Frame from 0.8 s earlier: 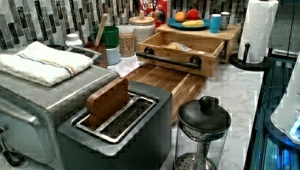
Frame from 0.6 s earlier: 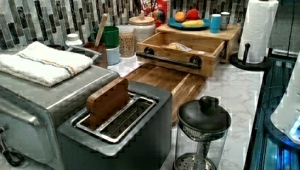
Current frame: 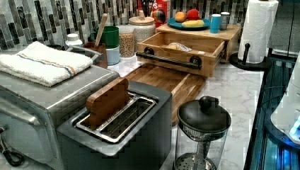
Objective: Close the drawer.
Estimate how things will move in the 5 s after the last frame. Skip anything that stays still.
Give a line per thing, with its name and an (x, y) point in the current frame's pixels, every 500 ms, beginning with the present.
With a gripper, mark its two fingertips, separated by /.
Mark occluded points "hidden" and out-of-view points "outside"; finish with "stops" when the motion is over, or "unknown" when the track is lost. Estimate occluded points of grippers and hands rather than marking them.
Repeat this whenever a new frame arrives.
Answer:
wooden drawer with black handle: (183, 52) (183, 52) (183, 52) (183, 52) (183, 52) (183, 52) (183, 52) (184, 51) (187, 49) (192, 44) (197, 40)
black robot gripper: (146, 16)/(167, 13) (138, 25)/(159, 23) (138, 40)/(152, 37) (140, 51)/(144, 50) (146, 59)/(148, 58) (154, 66)/(155, 66) (161, 74)/(163, 73) (166, 73)/(168, 72) (168, 70)/(170, 70) (172, 65)/(174, 65) (181, 57)/(183, 56)

